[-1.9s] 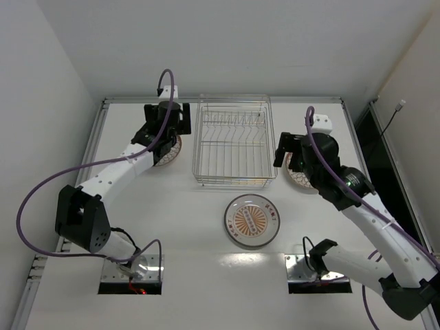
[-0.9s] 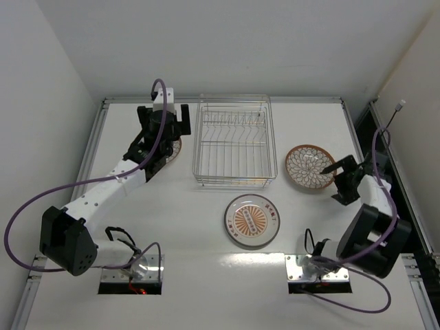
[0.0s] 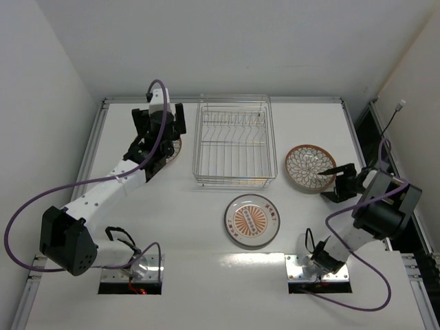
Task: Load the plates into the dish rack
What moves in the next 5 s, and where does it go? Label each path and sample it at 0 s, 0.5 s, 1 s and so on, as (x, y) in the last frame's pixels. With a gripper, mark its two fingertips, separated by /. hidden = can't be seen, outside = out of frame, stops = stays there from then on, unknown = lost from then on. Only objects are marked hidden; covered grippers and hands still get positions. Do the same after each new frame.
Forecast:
brown-rimmed floral plate: (310, 167) (318, 157) (320, 138) (299, 111) (272, 113) (263, 115) (261, 119) stops
robot's left gripper: (146, 120)/(174, 117) (146, 120)/(174, 117) (144, 121)/(172, 117) (142, 121)/(171, 116) (141, 121)/(170, 116) (140, 122)/(168, 117) (141, 123)/(169, 118) (140, 123)/(168, 118) (140, 122)/(168, 117) (166, 130)/(190, 133) (166, 137)/(189, 140)
robot's right gripper: (319, 174)/(322, 192) (315, 173)/(316, 175) (334, 156)/(335, 158) (311, 126)/(313, 127) (289, 117)/(291, 118) (279, 116)/(281, 117) (273, 122)/(275, 122) (259, 138)/(263, 139) (252, 139)/(272, 142) (263, 139)/(292, 144) (268, 193)/(293, 195)

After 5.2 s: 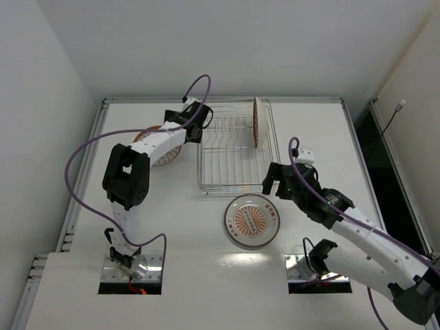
brown-rimmed floral plate: (157, 146) (157, 146) (157, 146) (155, 146) (152, 145) (137, 129) (159, 121) (191, 116) (213, 113) (233, 116) (246, 114)
robot's left gripper: (166, 135)/(188, 139) (163, 139)/(185, 142) (167, 150)/(186, 153) (171, 149)/(182, 150) (167, 149)/(168, 150) (156, 123)/(158, 123) (172, 120)/(174, 121) (195, 124)/(197, 124) (206, 103)/(207, 103) (233, 110)/(233, 110) (245, 103)/(246, 103)
robot's right gripper: (264, 182)/(289, 185) (265, 185)/(289, 188) (264, 186)/(288, 188) (264, 187)/(289, 189) (265, 189)/(290, 191) (266, 191)/(291, 193) (267, 190)/(292, 193) (270, 190)/(296, 192) (273, 194)/(298, 196) stops

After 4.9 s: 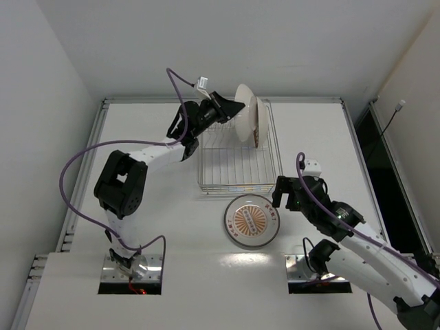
brown-rimmed floral plate: (245, 113) (247, 117) (246, 120) (246, 123) stops
orange sunburst plate: (252, 221) (252, 221) (252, 221) (252, 221) (252, 221) (252, 221) (252, 221) (241, 220) (245, 218) (261, 208) (273, 168)
robot's left gripper: (244, 104)/(244, 104) (248, 108)/(249, 107) (247, 111)/(248, 111) (247, 112)/(264, 107) (249, 114)/(270, 113) (255, 93)/(276, 96) (226, 85)/(252, 93) (170, 97)/(200, 100) (137, 124)/(168, 121) (131, 127)/(161, 120) (128, 128)/(159, 121)
robot's right gripper: (273, 194)/(299, 195) (272, 196)/(298, 195) (272, 197)/(298, 196) (271, 198)/(297, 197) (270, 199)/(295, 201) (265, 211)/(289, 216) (260, 220)/(280, 228) (265, 224)/(267, 226) (266, 221)/(267, 222) (285, 213)/(286, 214) (300, 164)/(302, 164)

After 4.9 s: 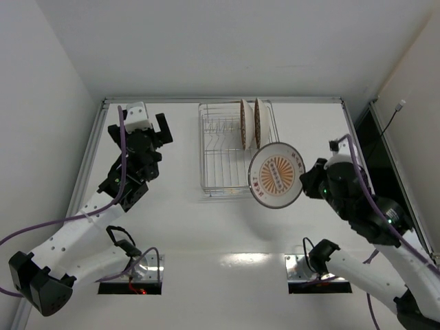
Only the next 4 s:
orange sunburst plate: (276, 175) (259, 134) (239, 115) (236, 110) (236, 115) (235, 122) (233, 127) (233, 128) hidden
robot's left gripper: (129, 127)/(159, 121) (128, 128)/(159, 121) (126, 128)/(156, 121) (124, 130)/(154, 121) (121, 130)/(152, 121) stops
robot's right gripper: (302, 175)/(304, 175) (283, 132)/(285, 132) (249, 105)/(251, 105) (238, 103)/(240, 103) (234, 109)/(235, 109) (233, 116)/(234, 115) (235, 123)/(237, 122) (239, 124)/(245, 123) (239, 114)/(247, 113)

